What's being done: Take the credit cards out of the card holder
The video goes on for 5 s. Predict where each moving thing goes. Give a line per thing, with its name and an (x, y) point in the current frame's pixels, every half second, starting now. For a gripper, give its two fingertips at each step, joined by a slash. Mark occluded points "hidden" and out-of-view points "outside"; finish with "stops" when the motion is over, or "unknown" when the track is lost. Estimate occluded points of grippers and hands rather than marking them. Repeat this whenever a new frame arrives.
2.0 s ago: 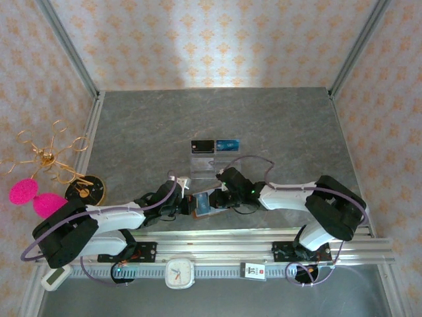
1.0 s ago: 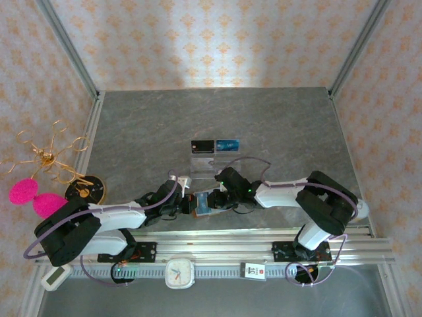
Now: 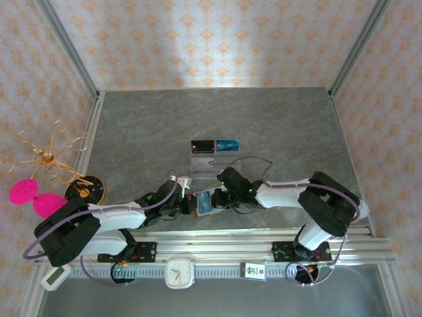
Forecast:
blue credit card: (204, 203) (208, 201) (209, 201) (209, 201) (209, 201) (209, 201) (209, 201) (212, 201) (213, 204) (215, 206) (216, 208)
robot's left gripper: (198, 201)/(198, 201) (201, 200)/(201, 200) (202, 202)/(202, 202) (203, 201)/(203, 201) (203, 201)/(203, 201) (202, 201)/(202, 201) (203, 201)/(203, 201) (202, 201)/(202, 201) (202, 201)/(202, 201) (202, 200)/(202, 200) (210, 200)/(210, 200)
robot's right gripper: (212, 202)/(212, 202) (216, 201)/(216, 201) (216, 199)/(218, 199) (213, 194)/(217, 194) (213, 198)/(217, 198) (211, 198)/(214, 198) (211, 198)/(211, 198) (218, 199)/(218, 199) (219, 201)/(219, 201) stops

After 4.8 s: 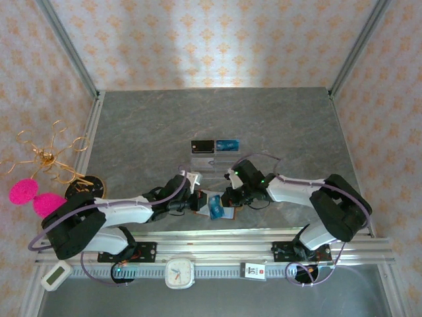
blue credit card: (216, 207) (216, 209) (216, 211) (214, 212) (221, 136) (222, 138) (223, 139) (224, 141) (226, 143) stops
robot's left gripper: (208, 197)/(208, 197) (211, 200)/(211, 200) (210, 201)/(210, 201) (208, 197)/(208, 197) (188, 173)/(204, 174) (176, 165)/(196, 168) (166, 157)/(189, 160) (165, 154)/(189, 157) (164, 152)/(188, 155) stops
robot's right gripper: (222, 204)/(222, 204) (219, 204)/(223, 204) (219, 209)/(219, 209) (218, 210)/(218, 210) (224, 134)/(224, 134) (219, 125)/(219, 125) (223, 136)/(223, 136) (227, 138)/(227, 138) (232, 140)/(232, 140) (231, 139)/(231, 137) (213, 126)/(216, 119)

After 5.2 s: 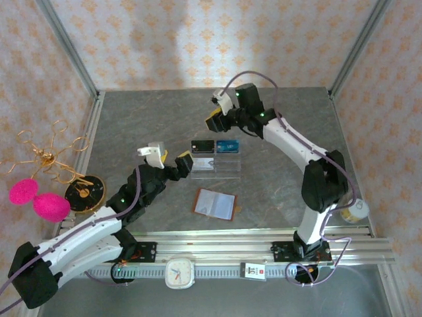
robot's left gripper: (166, 151)/(188, 152) (169, 161)/(187, 163) (168, 168)/(184, 168) (170, 172)/(184, 171) (186, 190)/(186, 190) (201, 199)/(201, 199) (219, 202)/(219, 202) (196, 200)/(196, 200) stops
robot's right gripper: (206, 122)/(211, 117) (201, 195)/(208, 191) (200, 203)/(209, 199) (202, 200)/(202, 200) (203, 200)/(203, 200) (206, 193)/(211, 190) (222, 187)/(228, 185) (205, 200)/(207, 200) (204, 204)/(206, 203) (206, 202)/(209, 202) (209, 201)/(209, 201)

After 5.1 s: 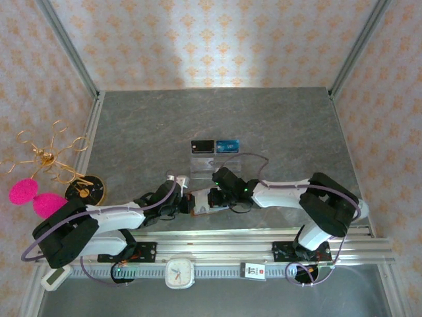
robot's left gripper: (195, 199)/(195, 199) (192, 200)/(192, 200) (186, 192)/(193, 193) (185, 193)/(192, 193) (198, 197)/(199, 197) stops
robot's right gripper: (210, 200)/(210, 200) (208, 202)/(212, 202) (202, 205)/(205, 204) (204, 203)/(209, 202) (208, 195)/(211, 195) (208, 200)/(211, 200) (209, 201)/(212, 201) (212, 202)/(212, 202) (214, 204)/(216, 204) (209, 204)/(211, 204) (209, 204)/(210, 204)

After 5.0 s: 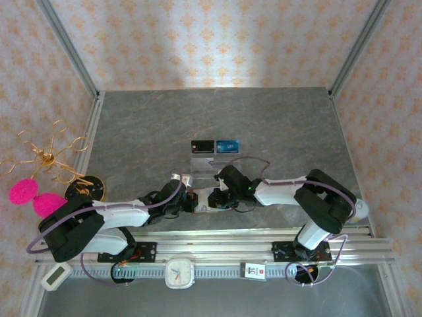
white credit card: (203, 201) (203, 200) (203, 200) (203, 200) (204, 200) (208, 199) (211, 199) (213, 199) (214, 199) (217, 195) (222, 189)
robot's left gripper: (198, 198)/(198, 198) (197, 198)/(197, 198) (197, 198)/(197, 198) (198, 197)/(198, 197) (199, 197)/(199, 197) (199, 197)/(199, 197) (205, 196)/(205, 196) (205, 199)/(205, 199) (209, 199)/(209, 199) stops
robot's right gripper: (209, 204)/(210, 204) (216, 203)/(216, 203) (211, 202)/(214, 202) (209, 202)/(211, 202) (210, 203)/(210, 203) (218, 202)/(218, 202) (218, 200)/(222, 200) (217, 193)/(222, 193) (218, 192)/(223, 192) (218, 195)/(223, 195) (218, 196)/(218, 196)

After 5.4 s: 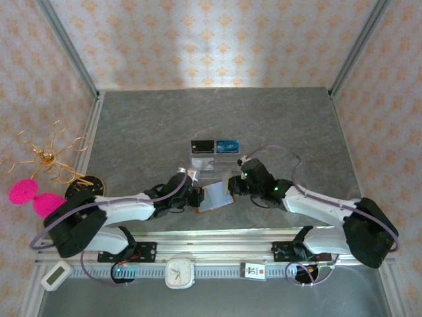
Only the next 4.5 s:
white credit card: (227, 184) (211, 132) (199, 145) (200, 157) (204, 160) (202, 163) stops
robot's left gripper: (204, 193)/(204, 193) (176, 166)/(195, 166) (160, 161)/(183, 161) (156, 157)/(181, 158) (157, 156)/(181, 157) (156, 156)/(181, 157) (158, 156)/(182, 157) (162, 167)/(183, 166) (163, 175)/(180, 173) (169, 179)/(183, 177)
robot's right gripper: (229, 183)/(229, 183) (213, 130)/(213, 130) (201, 144)/(201, 144) (202, 155)/(202, 155) (206, 157)/(206, 157) (204, 157)/(204, 157) (196, 153)/(197, 147) (199, 154)/(204, 151) (199, 204)/(205, 200) (201, 201)/(201, 201)

